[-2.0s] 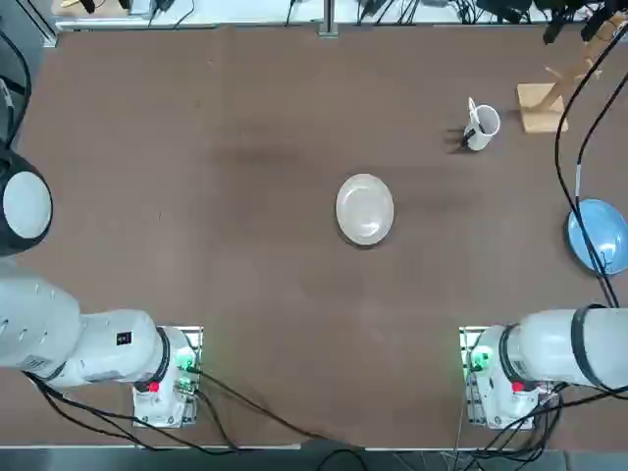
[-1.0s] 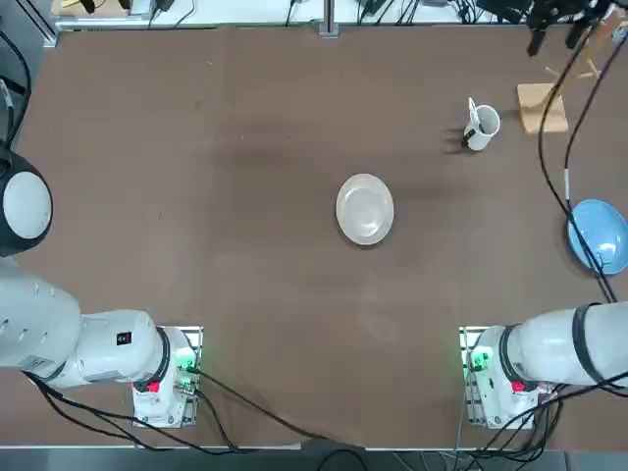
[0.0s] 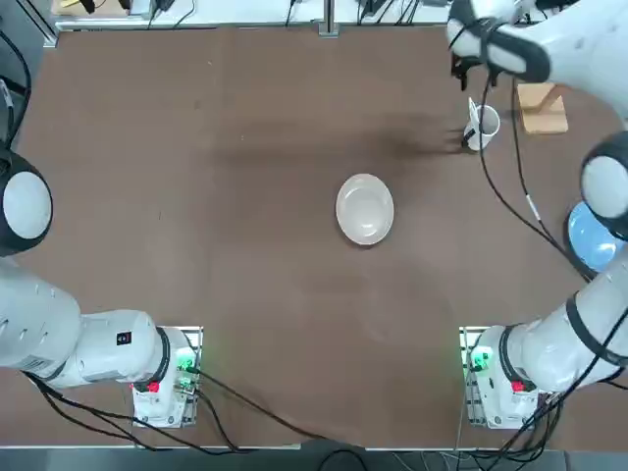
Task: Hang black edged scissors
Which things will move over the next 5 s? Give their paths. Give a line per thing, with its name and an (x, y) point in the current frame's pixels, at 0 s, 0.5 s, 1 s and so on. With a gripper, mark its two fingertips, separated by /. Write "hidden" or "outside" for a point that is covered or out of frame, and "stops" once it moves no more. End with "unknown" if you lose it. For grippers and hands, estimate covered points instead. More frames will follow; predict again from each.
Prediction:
white-handled scissors with black blades: (476, 119) (476, 119) (476, 119) (476, 119) (476, 119) (476, 120) (477, 117) (486, 97) (510, 86) (535, 76) (559, 65)
right gripper: (463, 89)/(495, 85) (456, 107)/(485, 103) (458, 113)/(484, 108) (462, 117)/(480, 113) (465, 121)/(479, 117) (470, 124)/(481, 121) (472, 121)/(482, 118) (483, 95)/(493, 92) (512, 81)/(521, 79) (541, 68)/(550, 65) (570, 54)/(579, 52)

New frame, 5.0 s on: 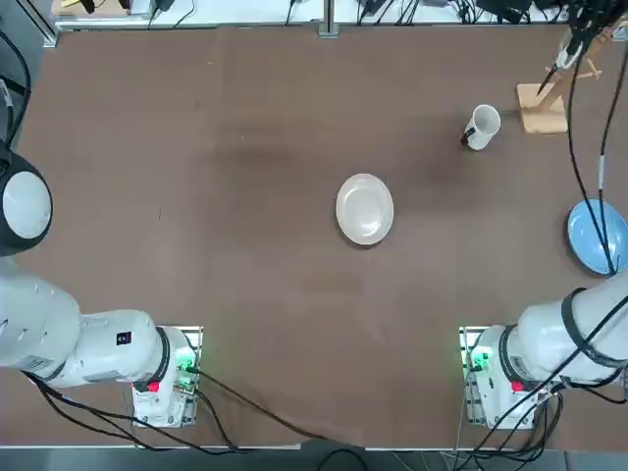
white-handled scissors with black blades: (559, 65) (573, 64) (570, 48) (572, 42) (573, 41) (574, 40) (576, 38) (580, 41) (584, 45) (588, 50) (586, 44)
right gripper: (570, 54)/(579, 52) (586, 59)/(594, 56) (584, 43)/(593, 41) (586, 38)/(594, 36) (585, 37)/(594, 35) (586, 36)/(595, 34) (590, 35)/(599, 33) (595, 37)/(604, 36) (596, 40)/(607, 40) (592, 43)/(608, 46) (591, 28)/(618, 33)

